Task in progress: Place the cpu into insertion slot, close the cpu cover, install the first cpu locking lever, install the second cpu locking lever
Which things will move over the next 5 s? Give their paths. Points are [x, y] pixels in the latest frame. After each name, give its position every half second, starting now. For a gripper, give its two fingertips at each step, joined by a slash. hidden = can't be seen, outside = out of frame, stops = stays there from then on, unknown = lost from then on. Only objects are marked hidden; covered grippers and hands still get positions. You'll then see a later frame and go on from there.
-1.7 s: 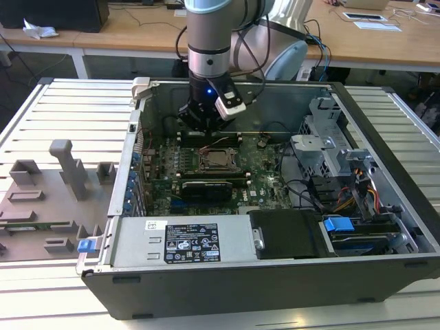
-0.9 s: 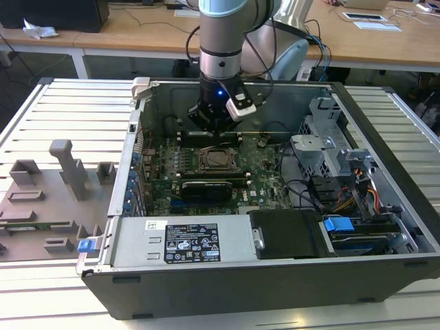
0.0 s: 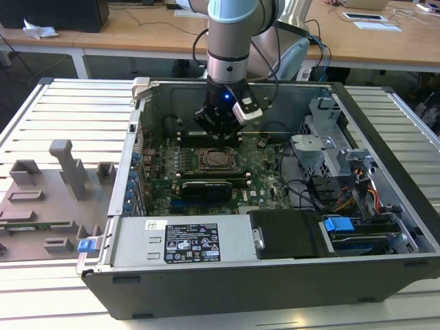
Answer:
gripper: [220, 146]/[220, 146] [221, 147]/[221, 147] [221, 147]/[221, 147] [222, 145]/[222, 145] [222, 147]/[221, 147] [221, 154]/[221, 154] [222, 161]/[222, 161] [222, 164]/[222, 164] [223, 157]/[223, 157] [224, 150]/[224, 150] [224, 149]/[224, 149]

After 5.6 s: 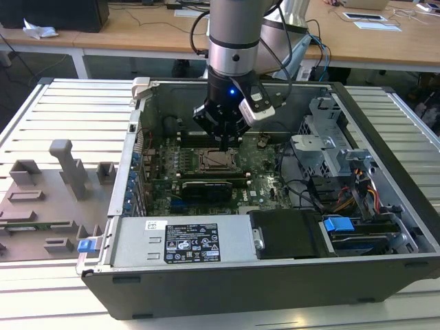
gripper: [224, 149]/[224, 149] [224, 149]/[224, 149] [224, 150]/[224, 150] [224, 153]/[224, 153] [224, 156]/[224, 156] [224, 159]/[223, 159] [223, 162]/[223, 162] [222, 164]/[222, 164] [218, 165]/[217, 165] [211, 169]/[211, 169] [206, 170]/[206, 170]

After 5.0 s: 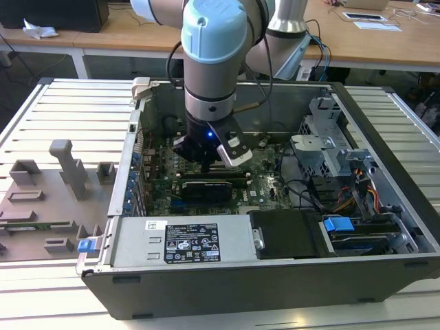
gripper: [206, 170]/[206, 170] [201, 170]/[201, 170] [198, 170]/[198, 170] [197, 171]/[197, 172] [204, 168]/[204, 168] [215, 166]/[215, 166] [217, 160]/[216, 160] [218, 159]/[217, 159] [219, 155]/[218, 155] [219, 152]/[219, 152] [219, 151]/[219, 151]

